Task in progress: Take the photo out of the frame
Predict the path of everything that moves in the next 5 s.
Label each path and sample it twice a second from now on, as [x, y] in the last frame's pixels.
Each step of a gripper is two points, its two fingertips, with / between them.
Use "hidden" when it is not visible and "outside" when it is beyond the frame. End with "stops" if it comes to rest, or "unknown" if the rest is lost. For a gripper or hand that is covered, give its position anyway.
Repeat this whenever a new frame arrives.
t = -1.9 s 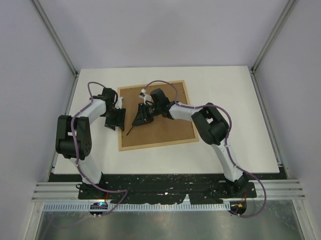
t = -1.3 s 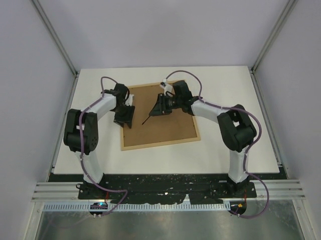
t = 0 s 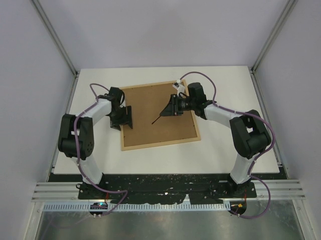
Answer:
wooden picture frame: [156, 114] [156, 114] [156, 114] [156, 114] [156, 114] [159, 114] [165, 114] [167, 114] stops
thin screwdriver: [161, 116] [160, 116] [160, 116] [163, 114] [165, 113] [170, 113] [179, 114] [173, 115] [158, 119] [152, 124] [149, 127]
robot's left gripper: [121, 129]/[132, 127] [118, 129]/[130, 128] [122, 127]/[133, 127] [117, 125]/[128, 126] [122, 128]/[132, 130] [127, 129]/[136, 131] [140, 130]/[148, 133] [137, 133]/[148, 134] [132, 133]/[143, 133] [133, 132]/[140, 131] [136, 132]/[139, 131]
robot's right gripper: [160, 115]/[162, 115] [160, 115]/[162, 115] [160, 115]/[162, 115] [160, 115]/[162, 115] [161, 115]/[163, 115] [176, 109]/[178, 109] [186, 112]/[189, 112] [172, 113]/[174, 113] [156, 119]/[157, 118] [151, 124]/[153, 123] [147, 128]/[149, 128]

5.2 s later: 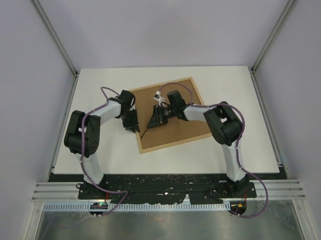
thin screwdriver: [148, 128] [148, 128] [149, 129] [150, 130] [149, 129] [148, 128] [145, 128] [144, 128] [145, 120] [146, 105] [149, 101]
robot's left gripper: [136, 132]/[139, 131] [136, 132]/[139, 131] [136, 132]/[139, 131] [136, 132]/[139, 131] [136, 132]/[139, 131] [136, 132]/[139, 131] [136, 132]/[138, 132] [135, 133]/[138, 133] [133, 128]/[136, 127] [132, 121]/[138, 119] [128, 115]/[132, 114]
robot's right gripper: [148, 127]/[150, 127] [150, 126]/[152, 126] [148, 128]/[150, 129] [149, 129]/[150, 130] [148, 129]/[150, 130] [145, 127]/[147, 128] [141, 127]/[143, 127] [137, 129]/[140, 128] [147, 112]/[149, 112] [143, 102]/[145, 103] [146, 99]/[148, 100]

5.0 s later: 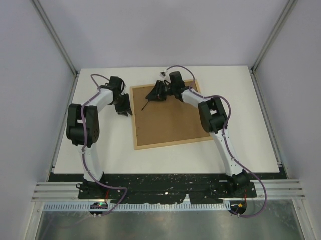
thin screwdriver: [149, 101] [144, 103] [144, 104] [143, 105] [142, 105] [142, 105] [142, 105] [140, 105] [138, 105] [138, 106] [140, 104]
robot's left gripper: [128, 115]/[132, 114] [130, 115]/[133, 114] [132, 115]/[134, 114] [132, 115]/[134, 114] [133, 115]/[134, 114] [133, 115]/[133, 114] [133, 115]/[133, 115] [133, 116]/[133, 116] [132, 118]/[133, 118] stops
robot's right gripper: [146, 99]/[148, 100] [141, 102]/[143, 103] [140, 103]/[142, 105] [140, 103]/[141, 104] [138, 103]/[140, 104] [138, 103]/[140, 105] [138, 103]/[139, 105] [133, 103]/[136, 103] [131, 105]/[133, 105] [131, 105]/[134, 106] [132, 106]/[135, 107]

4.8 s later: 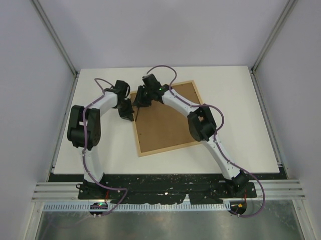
wooden picture frame: [170, 117] [170, 117] [171, 116] [172, 117] [179, 120] [188, 127] stops
thin screwdriver: [138, 107] [144, 97] [147, 93] [150, 93] [155, 93] [159, 94] [162, 98] [159, 105] [159, 106] [163, 97] [160, 98]
robot's left gripper: [133, 120]/[134, 120] [134, 119]/[135, 119] [134, 110]/[137, 109] [133, 112]/[137, 111] [138, 115]/[139, 114] [145, 120]/[152, 118] [151, 112]/[160, 111] [150, 111]/[156, 110] [151, 112]/[156, 112] [138, 106]/[146, 105] [139, 112]/[144, 111]
robot's right gripper: [132, 106]/[135, 107] [133, 102]/[136, 104] [138, 89]/[140, 90] [146, 90]/[148, 92] [149, 90]/[151, 92] [153, 93]/[155, 94] [155, 93]/[157, 95] [157, 103]/[160, 104] [158, 106]/[160, 106] [161, 97]/[163, 98] [158, 97]/[160, 99]

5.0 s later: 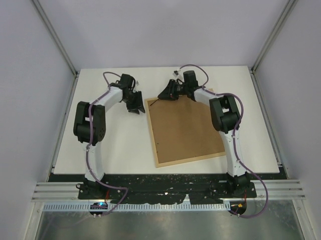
thin screwdriver: [160, 98] [159, 100] [159, 102] [159, 103] [158, 103] [157, 104] [154, 104] [150, 105] [156, 102] [170, 96] [182, 101]
robot's left gripper: [139, 113]/[145, 112] [143, 115]/[148, 113] [146, 117]/[150, 115] [147, 116]/[149, 115] [147, 116]/[149, 115] [147, 117]/[148, 117] [146, 119]/[147, 118] [142, 121]/[144, 120] [142, 121]/[143, 120] [140, 118]/[146, 116] [139, 109]/[145, 108]
robot's right gripper: [158, 97]/[160, 99] [158, 99]/[159, 100] [158, 101]/[160, 102] [157, 102]/[159, 103] [157, 103]/[159, 104] [157, 104]/[158, 105] [155, 106]/[156, 107] [146, 105]/[149, 106] [142, 107]/[145, 107] [157, 105]/[160, 104] [192, 100]/[195, 99]

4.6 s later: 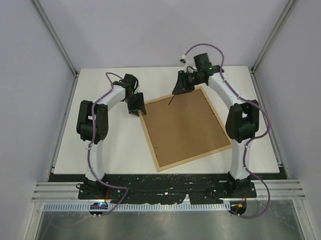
thin screwdriver: [175, 94] [185, 103] [192, 110] [193, 112] [194, 113] [198, 111] [199, 113] stops
robot's left gripper: [139, 115]/[146, 113] [139, 110]/[145, 109] [137, 115]/[143, 115] [138, 114]/[143, 114] [141, 113]/[141, 113] [141, 101]/[151, 101] [142, 125]/[152, 125] [145, 124]/[152, 124] [144, 126]/[149, 126] [147, 126]/[148, 125] [146, 113]/[153, 112]
robot's right gripper: [173, 94]/[175, 94] [192, 107]/[194, 107] [192, 108]/[193, 108] [191, 111]/[193, 110] [193, 112]/[195, 111] [197, 109]/[199, 109] [198, 111]/[200, 111] stops

